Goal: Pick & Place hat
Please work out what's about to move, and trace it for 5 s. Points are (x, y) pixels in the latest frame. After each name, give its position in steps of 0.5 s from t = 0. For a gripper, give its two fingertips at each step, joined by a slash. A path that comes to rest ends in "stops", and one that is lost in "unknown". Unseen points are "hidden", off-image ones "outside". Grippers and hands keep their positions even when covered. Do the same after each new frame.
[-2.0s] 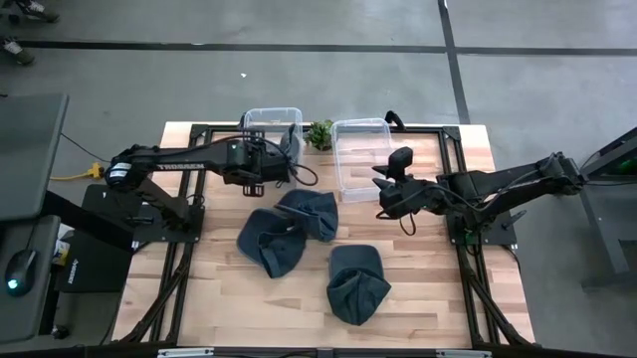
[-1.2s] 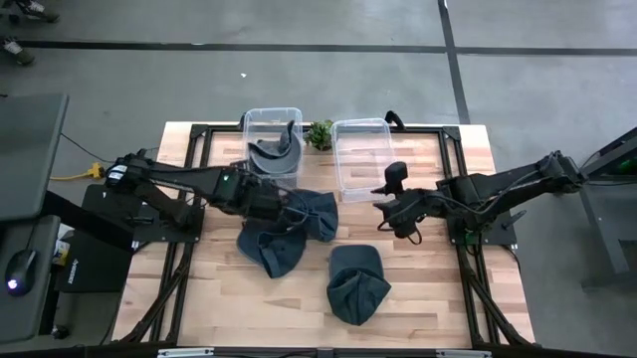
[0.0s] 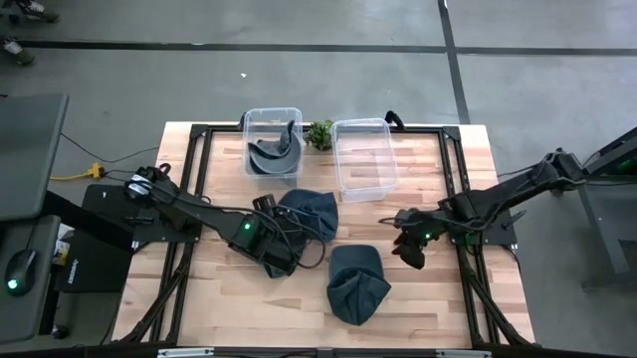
dark blue baseball cap: (357, 283) (357, 283) (357, 283) (357, 283) (357, 283) (358, 285) (363, 288) (365, 280) (364, 254) (364, 232) (369, 208)
robot's right gripper: (393, 253)/(394, 245) (389, 259)/(393, 254) (386, 257)/(392, 253) (376, 263)/(382, 259) (370, 271)/(375, 265) (372, 270)/(374, 267) (374, 272)/(374, 272) (376, 267)/(376, 267) (378, 240)/(378, 240) (380, 217)/(380, 217) (388, 195)/(388, 195)

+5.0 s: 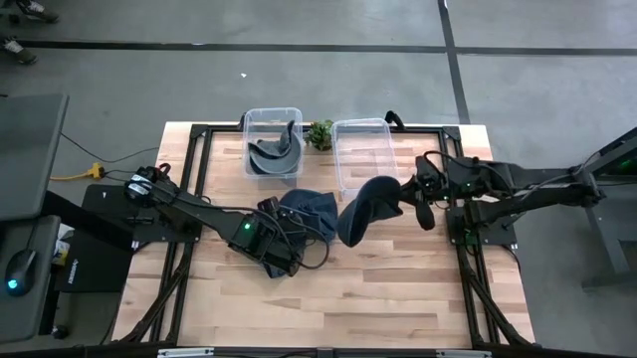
dark blue baseball cap: (369, 208) (370, 195) (371, 190) (370, 185) (370, 180) (371, 177) (371, 175) stops
robot's left gripper: (292, 218)/(297, 232) (293, 216)/(298, 229) (319, 185)/(328, 197) (328, 196)/(335, 209) (332, 209)/(336, 224) (332, 208)/(335, 225) (332, 188)/(342, 214) (332, 179)/(345, 202) (335, 175)/(347, 193) (341, 184)/(341, 185) (341, 184)/(341, 184)
robot's right gripper: (388, 195)/(388, 195) (389, 186)/(389, 186) (389, 181)/(389, 181) (389, 173)/(389, 173) (388, 172)/(388, 171) (391, 169)/(391, 168) stops

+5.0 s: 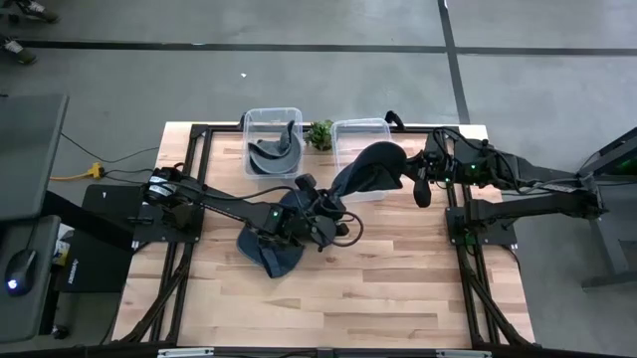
dark blue baseball cap: (371, 170) (373, 174) (378, 192) (374, 193) (361, 204) (357, 203) stops
robot's right gripper: (391, 167)/(392, 166) (395, 165)/(397, 158) (402, 165)/(405, 153) (411, 164)/(414, 151) (403, 183)/(402, 171) (394, 192)/(393, 178) (385, 209)/(385, 195) (386, 221)/(387, 207) (386, 220)/(386, 206) (374, 217)/(375, 203) (363, 207)/(364, 193)

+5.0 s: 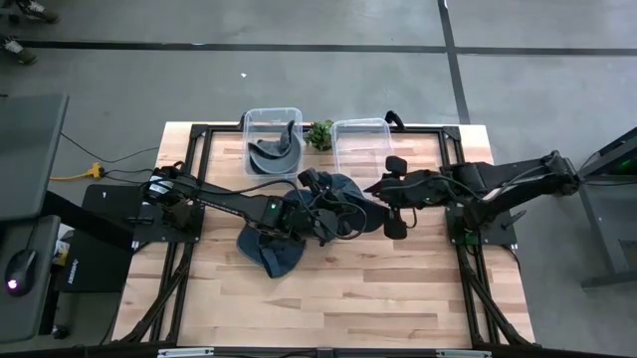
dark blue baseball cap: (353, 204) (353, 206) (355, 207) (361, 195) (364, 183) (369, 169) (381, 150) (393, 131) (402, 116) (399, 111) (381, 119)
robot's left gripper: (346, 185)/(346, 185) (345, 186)/(345, 186) (346, 186)/(346, 187) (349, 172)/(356, 184) (344, 155)/(358, 173) (316, 142)/(335, 156) (321, 149)/(337, 163) (358, 152)/(368, 169) (371, 145)/(379, 162) (372, 136)/(379, 152) (375, 139)/(381, 155)
robot's right gripper: (363, 207)/(364, 193) (365, 202)/(365, 197) (367, 195)/(367, 195) (376, 183)/(376, 183) (382, 175)/(382, 175) (394, 157)/(394, 157) (422, 139)/(422, 139) (437, 132)/(437, 132) (436, 126)/(437, 126) (434, 126)/(434, 126) (415, 132)/(415, 132)

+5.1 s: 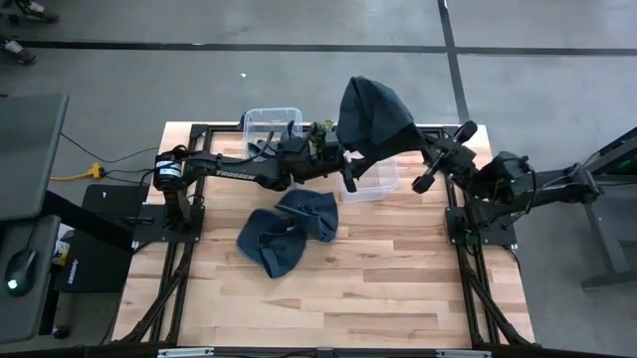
dark blue baseball cap: (377, 120) (377, 122) (379, 125) (379, 126) (377, 126) (376, 131) (378, 137) (380, 141) (382, 144) (386, 141) (398, 132)
robot's left gripper: (375, 140)/(381, 156) (377, 145)/(377, 146) (377, 148)/(377, 148) (372, 143)/(372, 143) (369, 147)/(369, 147) (368, 148)/(368, 148) (369, 156)/(369, 156) (368, 157)/(369, 157) (368, 158)/(369, 158) (369, 162)/(370, 165) (364, 160)/(366, 167)
robot's right gripper: (413, 133)/(413, 133) (413, 133)/(413, 133) (407, 139)/(411, 134) (409, 138)/(419, 125) (407, 152)/(410, 141) (398, 186)/(396, 179) (397, 174)/(394, 169) (395, 170)/(395, 169) (393, 170)/(393, 170) (397, 165)/(397, 165) (403, 159)/(403, 158)

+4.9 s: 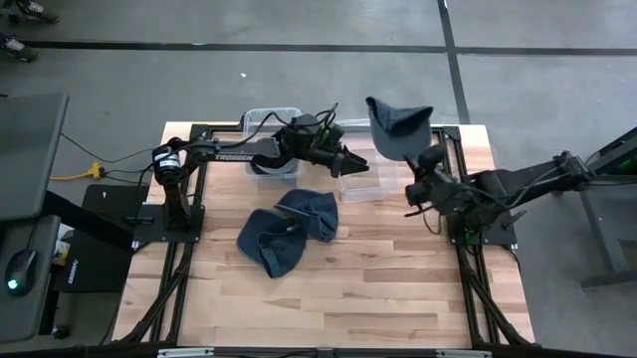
dark blue baseball cap: (401, 130) (387, 137) (372, 143) (366, 148) (364, 151) (364, 152) (364, 156) (364, 161) stops
robot's left gripper: (367, 162)/(369, 168) (345, 152)/(349, 163) (331, 169)/(338, 183) (329, 184)/(337, 200) (328, 196)/(336, 212) (327, 200)/(336, 217) (327, 201)/(335, 217) (326, 201)/(335, 217) (322, 201)/(331, 216) (306, 204)/(317, 217) (302, 209)/(312, 222)
robot's right gripper: (405, 155)/(405, 155) (394, 159)/(394, 158) (381, 159)/(381, 159) (375, 168)/(375, 168) (373, 170)/(373, 170) (371, 166)/(371, 166) (374, 171)/(372, 164) (377, 177)/(374, 168) (368, 202)/(367, 190) (366, 225)/(364, 212) (346, 237)/(345, 222)

